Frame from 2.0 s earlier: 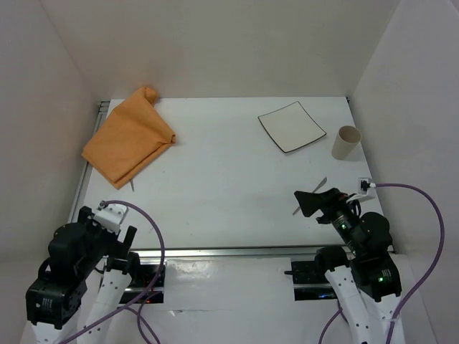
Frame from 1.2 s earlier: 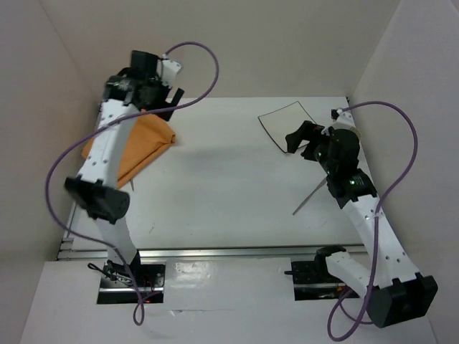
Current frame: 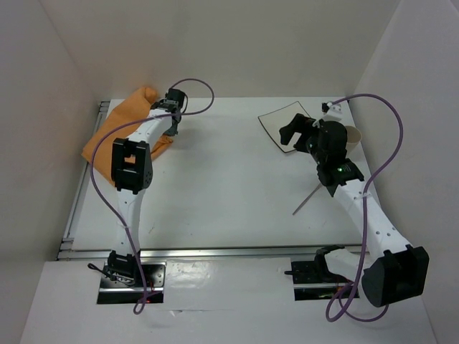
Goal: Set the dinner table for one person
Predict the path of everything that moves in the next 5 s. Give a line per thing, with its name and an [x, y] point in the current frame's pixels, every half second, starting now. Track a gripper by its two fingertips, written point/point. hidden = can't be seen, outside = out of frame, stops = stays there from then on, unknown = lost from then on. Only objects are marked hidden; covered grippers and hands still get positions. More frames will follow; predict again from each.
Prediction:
orange cloth placemat: [129, 138] [136, 137] [219, 109] [228, 178] [222, 184] [215, 182] [213, 176] [214, 152] [214, 180] [213, 179] [212, 175]
robot's left gripper: [162, 134]/[166, 135] [154, 105]/[154, 105] [193, 70]/[193, 70] [204, 129]/[204, 129] [170, 156]/[170, 156] [169, 155]/[169, 155] [162, 148]/[162, 148] [136, 128]/[136, 128] [134, 135]/[134, 135] [166, 143]/[166, 143] [155, 127]/[174, 132]
robot's right gripper: [281, 129]/[303, 135] [275, 132]/[296, 136] [273, 132]/[294, 134] [277, 134]/[299, 137] [260, 154]/[282, 157] [245, 156]/[264, 159] [254, 156]/[254, 156] [285, 126]/[285, 126] [291, 143]/[291, 143] [268, 153]/[268, 153] [249, 129]/[268, 130]

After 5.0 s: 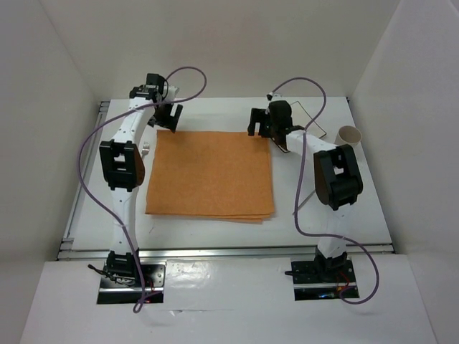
robot's left gripper: [155, 127]/[174, 132] [143, 152]/[163, 158] [151, 204]/[160, 206] [158, 207]/[162, 209] [158, 213]/[167, 218] [148, 178]/[164, 186] [127, 174]/[145, 179] [129, 179]/[147, 183] [128, 178]/[145, 183] stops
robot's right gripper: [249, 129]/[268, 130] [258, 149]/[279, 151] [260, 205]/[274, 209] [271, 207]/[271, 207] [274, 208]/[284, 213] [273, 187]/[294, 195] [288, 163]/[304, 175] [283, 147]/[290, 161] [283, 142]/[285, 157] [283, 144]/[283, 150] [285, 141]/[285, 141]

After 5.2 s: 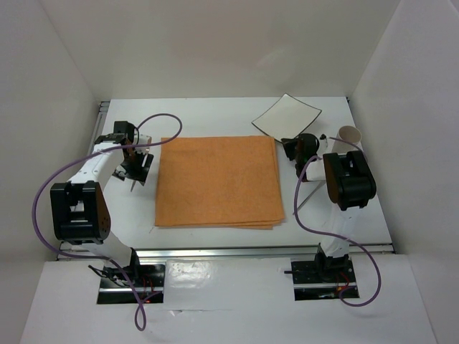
square white plate: [287, 118] [279, 111] [264, 108] [237, 144] [221, 173] [216, 183] [216, 183] [217, 184] stops
robot's right gripper: [283, 140]/[283, 140] [278, 134]/[279, 134] [273, 124]/[274, 126] [243, 143]/[244, 145] [240, 196]/[241, 197] [235, 201]/[236, 202] [235, 199]/[236, 200] [235, 199]/[240, 207] [236, 189]/[249, 200] [251, 201]/[262, 207] [242, 191]/[256, 195]

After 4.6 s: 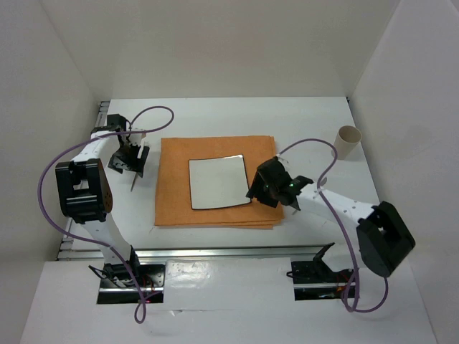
metal fork: [140, 166] [140, 166] [140, 166] [140, 166] [140, 166] [140, 166] [141, 169] [163, 149] [174, 179] stops
robot's left gripper: [124, 173]/[142, 176] [125, 176]/[143, 180] [125, 176]/[143, 180] [125, 176]/[143, 180] [126, 176]/[143, 179] [134, 166]/[145, 168] [143, 169]/[143, 169] [166, 152]/[166, 152] [179, 181]/[179, 181] [177, 182]/[177, 182] [167, 181]/[186, 179]
robot's right gripper: [248, 195]/[261, 201] [240, 190]/[253, 194] [240, 198]/[245, 199] [238, 200]/[241, 201] [231, 195]/[248, 201] [240, 179]/[261, 185] [255, 172]/[276, 179] [271, 189]/[294, 199] [275, 192]/[297, 203] [280, 201]/[303, 212] [267, 188]/[291, 194]

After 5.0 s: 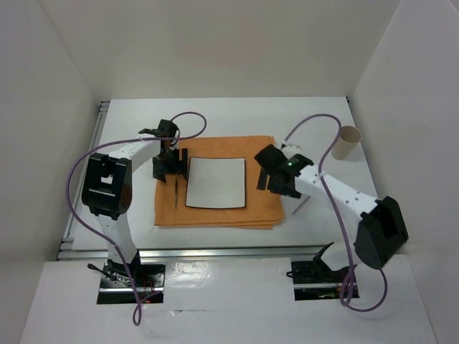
metal knife: [311, 195] [311, 195] [311, 195] [311, 195] [309, 193] [280, 178] [262, 175] [259, 182] stops
robot's left gripper: [167, 181]/[186, 179] [157, 165]/[176, 163] [150, 154]/[171, 154] [150, 154]/[170, 155] [148, 152]/[169, 153] [140, 152]/[161, 152] [139, 154]/[161, 155] stops
robot's right gripper: [267, 188]/[291, 193] [279, 120]/[299, 129] [296, 181]/[316, 194] [303, 196]/[314, 205] [307, 197]/[307, 197] [276, 158]/[276, 158] [261, 182]/[261, 182] [259, 187]/[259, 187] [254, 185]/[264, 185] [328, 123]/[342, 133] [341, 131]/[353, 144]

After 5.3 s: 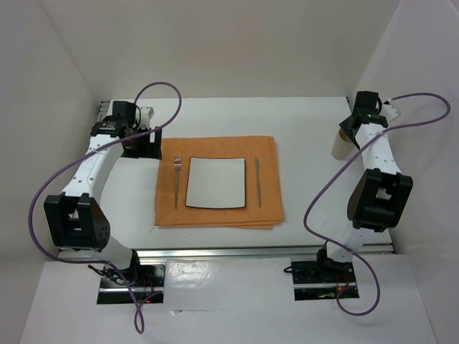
beige cup: [346, 142] [345, 142] [324, 129] [269, 117] [258, 132] [256, 139] stops
robot's left gripper: [140, 157]/[161, 157] [140, 157]/[161, 157] [139, 156]/[160, 157] [139, 156]/[160, 157] [139, 156]/[160, 157] [140, 156]/[161, 158] [140, 156]/[161, 158] [140, 156]/[161, 158] [140, 156]/[161, 158] [123, 157]/[146, 156] [90, 178]/[116, 175]
robot's right gripper: [348, 131]/[360, 145] [347, 140]/[357, 154] [344, 146]/[345, 146] [278, 118]/[278, 118] [262, 140]/[263, 140] [268, 135]/[268, 135] [267, 138]/[267, 138] [258, 133]/[272, 135] [255, 117]/[272, 119] [305, 140]/[328, 151] [301, 174]/[323, 188]

